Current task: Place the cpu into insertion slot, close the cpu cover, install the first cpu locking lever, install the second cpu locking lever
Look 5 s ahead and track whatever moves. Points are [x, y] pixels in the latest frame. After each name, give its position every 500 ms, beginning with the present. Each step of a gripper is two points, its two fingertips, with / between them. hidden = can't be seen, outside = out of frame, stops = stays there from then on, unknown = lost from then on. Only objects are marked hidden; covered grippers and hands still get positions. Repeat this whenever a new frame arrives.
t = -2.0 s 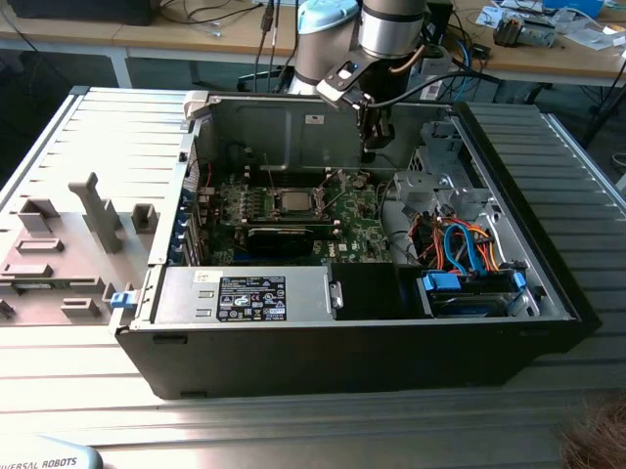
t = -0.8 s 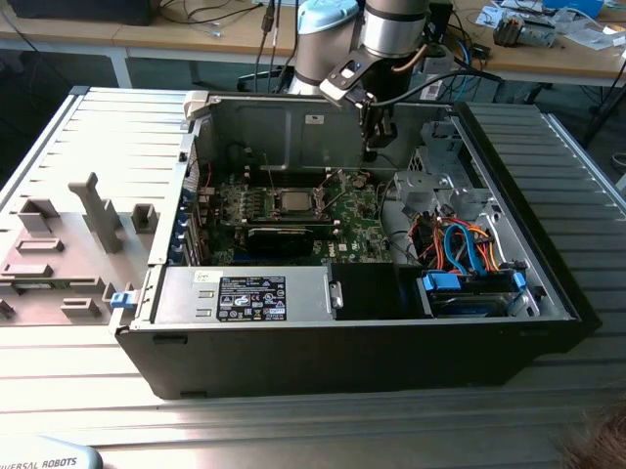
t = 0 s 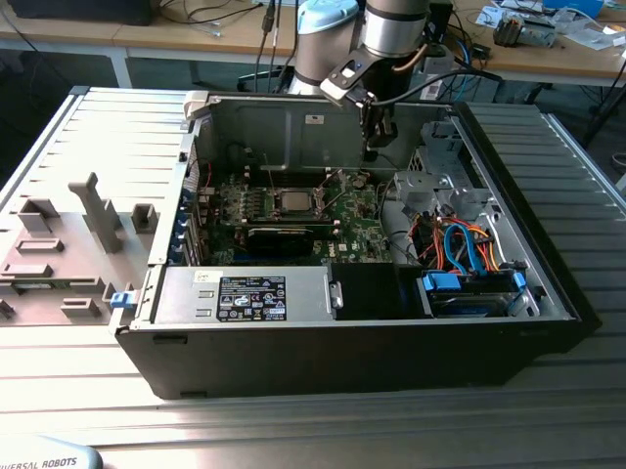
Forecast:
gripper: [368, 159]/[368, 159] [367, 159]/[367, 159] [367, 163]/[367, 163] [363, 166]/[363, 166] [362, 168]/[362, 168] [362, 171]/[362, 170] stops

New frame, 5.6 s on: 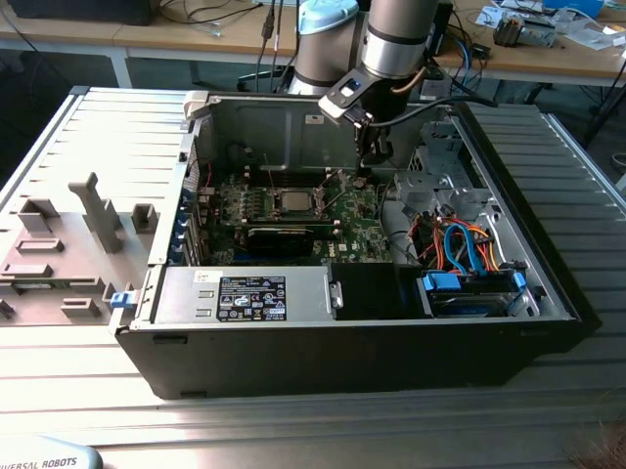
metal cpu socket cover: [333, 190] [333, 190] [333, 190] [333, 190] [330, 189] [328, 188] [325, 188] [321, 187] [312, 190] [299, 199] [296, 200]
gripper: [361, 175]/[361, 175] [361, 175]/[361, 175] [358, 175]/[358, 175] [354, 177]/[354, 176] [351, 178]/[351, 178] [346, 178]/[346, 178] [342, 178]/[342, 178] [338, 178]/[338, 178] [335, 178]/[335, 178] stops

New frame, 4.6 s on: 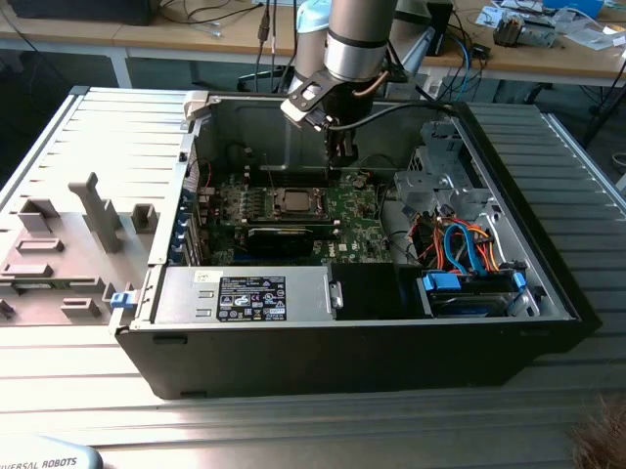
gripper: [332, 178]/[332, 178] [329, 178]/[329, 178] [326, 178]/[326, 178] [323, 179]/[323, 178] [322, 179]/[322, 179] [321, 179]/[321, 179] [319, 179]/[319, 179] [317, 180]/[317, 179] stops

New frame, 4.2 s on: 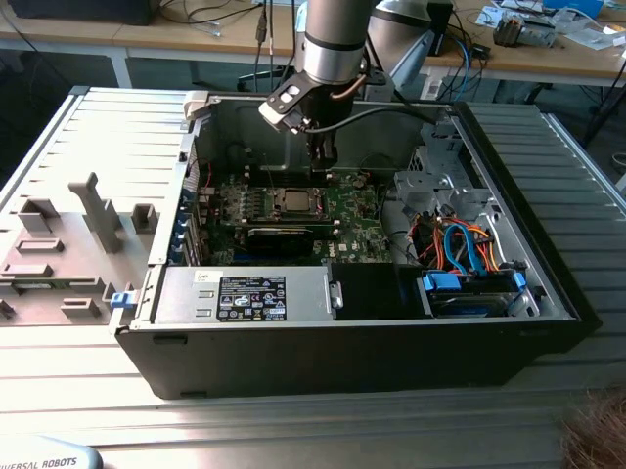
gripper: [315, 180]/[315, 180] [314, 180]/[314, 180] [312, 180]/[312, 180] [311, 181]/[311, 180] [309, 181]/[309, 181] [307, 181]/[307, 181] [306, 181]/[306, 181] [304, 181]/[304, 181] [303, 182]/[303, 182] [301, 184]/[301, 184] [299, 185]/[299, 185]

